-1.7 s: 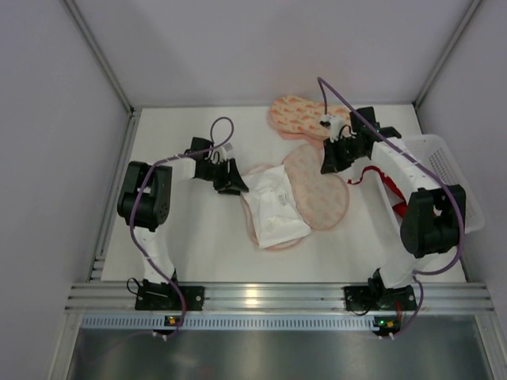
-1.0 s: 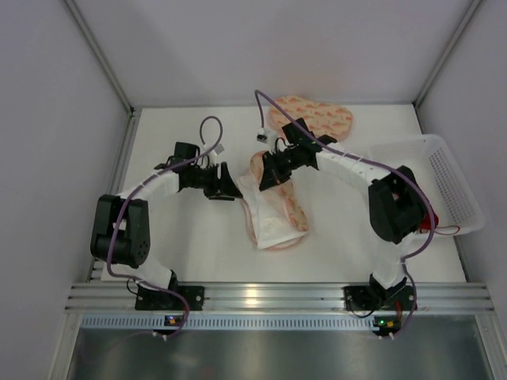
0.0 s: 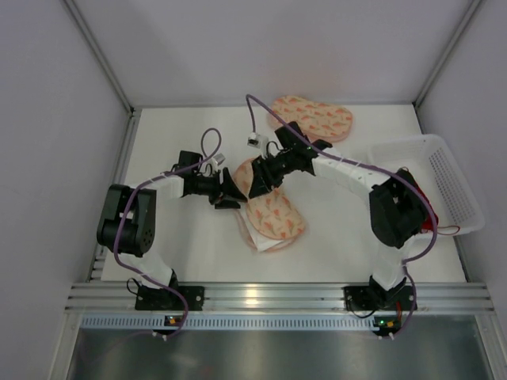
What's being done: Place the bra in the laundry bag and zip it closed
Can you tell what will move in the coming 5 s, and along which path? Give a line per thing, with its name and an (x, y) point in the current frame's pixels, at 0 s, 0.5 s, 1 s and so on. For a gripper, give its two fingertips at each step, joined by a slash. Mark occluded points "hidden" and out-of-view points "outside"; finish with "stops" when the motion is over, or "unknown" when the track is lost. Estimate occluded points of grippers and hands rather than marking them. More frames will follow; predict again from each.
peach patterned laundry bag: (265, 207) (262, 206) (259, 206) (256, 206) (254, 206) (252, 201) (257, 201) stops
white bra: (265, 211) (262, 211) (259, 211) (257, 211) (255, 211) (251, 206) (256, 205) (258, 205) (256, 204) (255, 203) hidden
robot's left gripper: (241, 206)/(247, 199) (247, 206)/(250, 203) (235, 215)/(235, 215) (234, 216)/(234, 216) (232, 215)/(232, 215) (223, 199)/(227, 199) (235, 187)/(243, 192) (236, 209)/(238, 209) (236, 208)/(238, 208) (226, 199)/(237, 201) (249, 203)/(259, 228)
robot's right gripper: (250, 196)/(255, 192) (286, 179)/(296, 176) (287, 188)/(298, 186) (276, 195)/(285, 195) (270, 202)/(270, 202) (278, 197)/(278, 197) (283, 200)/(283, 200) (278, 200)/(289, 200) (274, 210)/(281, 213) (274, 207)/(274, 207) (274, 208)/(275, 208)

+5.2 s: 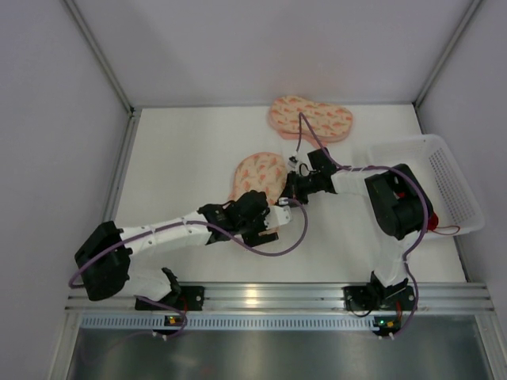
robot's left gripper: (252, 209)/(259, 235) (262, 209)/(269, 236) (264, 213)/(269, 239) (257, 204)/(264, 229) (258, 203)/(265, 227) (260, 208)/(266, 235) (261, 213)/(266, 239) (264, 210)/(269, 234) (264, 206)/(267, 228) (269, 212)/(271, 237) (274, 230)/(271, 247)
robot's right gripper: (274, 208)/(274, 208) (274, 208)/(274, 208) (274, 209)/(274, 209) (274, 209)/(274, 209) (275, 210)/(275, 210) (275, 213)/(275, 214) (275, 214)/(275, 214) (274, 213)/(274, 213) (273, 215)/(273, 215) stops

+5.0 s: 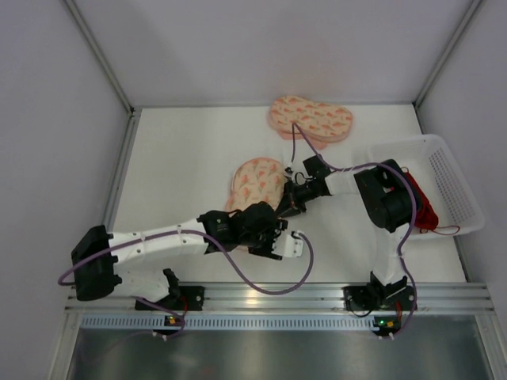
peach patterned laundry bag: (253, 204) (253, 204) (254, 205) (255, 206) (254, 205) (253, 202) (253, 202) (252, 202) (250, 199) (250, 196) (246, 196)
robot's left gripper: (274, 230)/(271, 247) (293, 234)/(288, 247) (291, 231)/(286, 244) (282, 231)/(276, 243) (276, 238)/(276, 239) (271, 257)/(271, 257) (282, 251)/(279, 260) (248, 214)/(249, 217) (241, 218)/(241, 218) (242, 218)/(243, 218) (232, 196)/(244, 210)
robot's right gripper: (273, 218)/(273, 218) (273, 218)/(273, 219) (273, 220)/(273, 220) (273, 221)/(273, 221) (272, 218)/(272, 218) (272, 215)/(272, 215) (272, 216)/(272, 216) (273, 214)/(273, 214) (275, 206)/(286, 212) (273, 216)/(274, 217) (272, 215)/(272, 215)

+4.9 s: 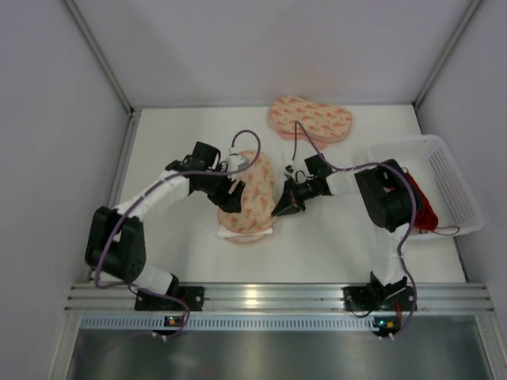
peach patterned laundry bag: (246, 196) (246, 196) (247, 197) (250, 197) (249, 202) (247, 203) (246, 203) (246, 203) (247, 203) (246, 205) (239, 208)
white bra: (246, 199) hidden hidden hidden (247, 205) (245, 207) (245, 207) (245, 207) (245, 207) (243, 209) (237, 213)
robot's left gripper: (230, 201)/(241, 211) (250, 211)/(256, 233) (255, 205)/(262, 227) (259, 203)/(263, 225) (261, 213)/(264, 237) (269, 229)/(269, 244) (289, 230)/(285, 242) (279, 233)/(273, 244) (273, 235)/(270, 240) (270, 249)/(270, 249) (257, 263)/(257, 263)
robot's right gripper: (272, 215)/(272, 215) (271, 215)/(271, 215) (271, 216)/(271, 216) (271, 220)/(271, 220) (273, 229)/(273, 229) (270, 225)/(270, 225) (270, 225)/(270, 225) (270, 224)/(270, 224) (270, 224)/(270, 224) (270, 225)/(270, 225) (271, 220)/(271, 220)

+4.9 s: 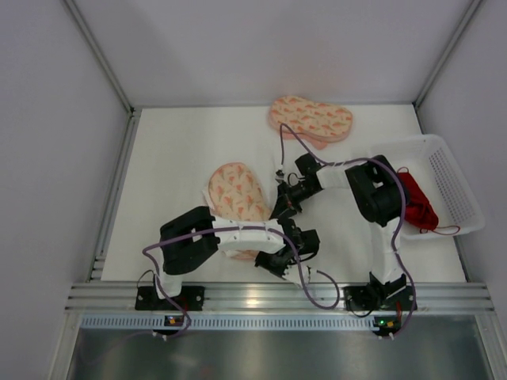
peach patterned laundry bag: (240, 211) (237, 199) stops
white bra: (238, 215) (236, 204) (237, 203) (235, 205) (235, 205) hidden (236, 204) stops
robot's left gripper: (258, 265)/(258, 265) (274, 235)/(274, 235) (280, 230)/(280, 230) (271, 239)/(271, 239) (283, 223)/(283, 223) (286, 220)/(286, 222) (251, 197)/(260, 225) (261, 201)/(269, 226) (262, 200)/(270, 224) (259, 193)/(267, 218) (256, 198)/(262, 222)
robot's right gripper: (271, 220)/(271, 220) (276, 212)/(285, 220) (275, 220)/(275, 220) (275, 216)/(275, 216) (274, 212)/(283, 220) (274, 218)/(275, 219) stops

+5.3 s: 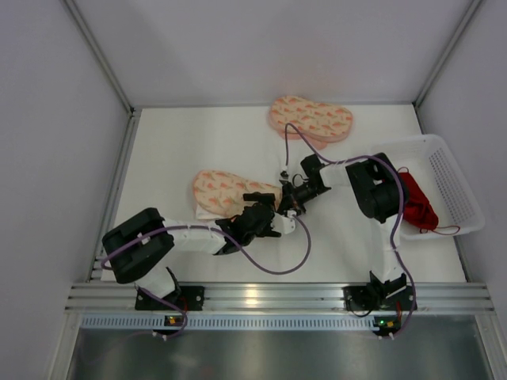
peach patterned laundry bag: (237, 200) (234, 206) (234, 207) (234, 207) (234, 207) (234, 207) (235, 207) (236, 207) (235, 208) (234, 210) (234, 212)
white bra: (235, 205) (233, 210) hidden hidden hidden hidden (234, 211) (234, 211) (233, 212) stops
robot's left gripper: (258, 193)/(262, 217) (261, 212)/(264, 237) (282, 226)/(280, 235) (289, 225)/(284, 237) (282, 226)/(281, 228) (274, 236)/(274, 236) (264, 246)/(264, 246) (260, 245)/(260, 245) (264, 237)/(264, 237) (269, 233)/(269, 233) (265, 231)/(265, 231)
robot's right gripper: (274, 222)/(274, 222) (273, 224)/(273, 225) (272, 224)/(272, 224) (272, 224)/(272, 224) (271, 223)/(272, 223) (272, 223)/(272, 224) (275, 223)/(276, 223) (278, 220)/(278, 221) (283, 202)/(293, 209) (279, 215)/(286, 220) (281, 213)/(281, 213)

